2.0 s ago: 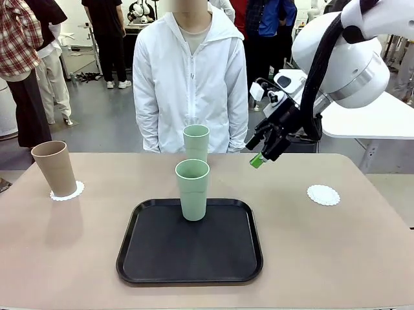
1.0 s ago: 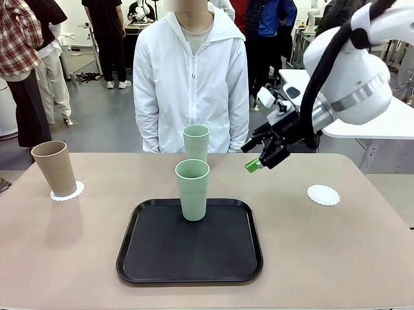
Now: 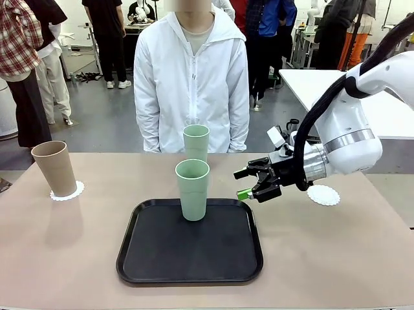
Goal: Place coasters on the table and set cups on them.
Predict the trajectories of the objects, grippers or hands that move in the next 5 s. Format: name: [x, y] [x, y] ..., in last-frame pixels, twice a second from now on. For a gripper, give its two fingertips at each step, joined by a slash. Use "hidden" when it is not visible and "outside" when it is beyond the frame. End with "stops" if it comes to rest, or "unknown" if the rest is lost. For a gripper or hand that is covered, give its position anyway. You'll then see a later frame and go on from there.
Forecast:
light green cup: [193, 189] [193, 189] [193, 189] [193, 189] [193, 189] [193, 189] [193, 189] [193, 189] [192, 188] [195, 180] [205, 155]
robot's right gripper: [233, 177]/[236, 196] [233, 176]/[236, 195] [231, 177]/[233, 195] [219, 180]/[220, 198] [209, 186]/[210, 205] [202, 189]/[204, 208] [194, 190]/[196, 210] [187, 192]/[189, 211] [185, 194]/[187, 210] [188, 184]/[190, 201] [200, 157]/[201, 174]

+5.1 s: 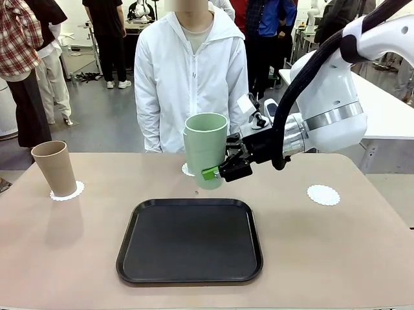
light green cup: [207, 150] [206, 149] [263, 135] [341, 120] [350, 120] [349, 121] [346, 128] [343, 143] [340, 158] [336, 166] [333, 168]
robot's right gripper: [201, 159]/[202, 176] [199, 158]/[200, 175] [256, 143]/[258, 157] [326, 129]/[326, 140] [336, 129]/[336, 139] [336, 129]/[336, 139] [328, 141]/[328, 153] [327, 158]/[327, 171] [327, 168]/[329, 181] [324, 172]/[326, 184] [320, 173]/[322, 185]

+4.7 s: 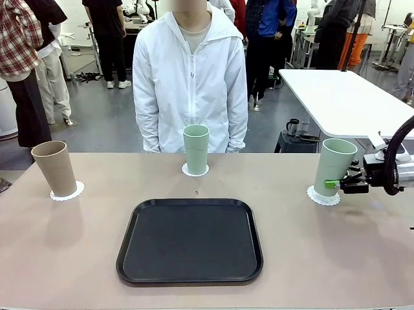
robot's right gripper: [321, 172]/[323, 185] [321, 173]/[323, 185] [320, 176]/[322, 188] [320, 176]/[322, 188] [320, 177]/[322, 189] [320, 177]/[323, 190] [321, 179]/[324, 193] [330, 183]/[333, 197] [351, 182]/[352, 193] [382, 165]/[381, 178] [383, 149]/[386, 166]

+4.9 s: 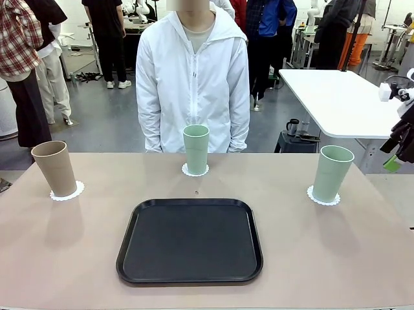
robot's right gripper: [384, 151]/[387, 168] [381, 144]/[380, 162] [376, 146]/[371, 162] [377, 145]/[373, 161] [377, 145]/[373, 161] [398, 159]/[385, 170] outside/[391, 173] [395, 146]/[392, 126] outside outside outside

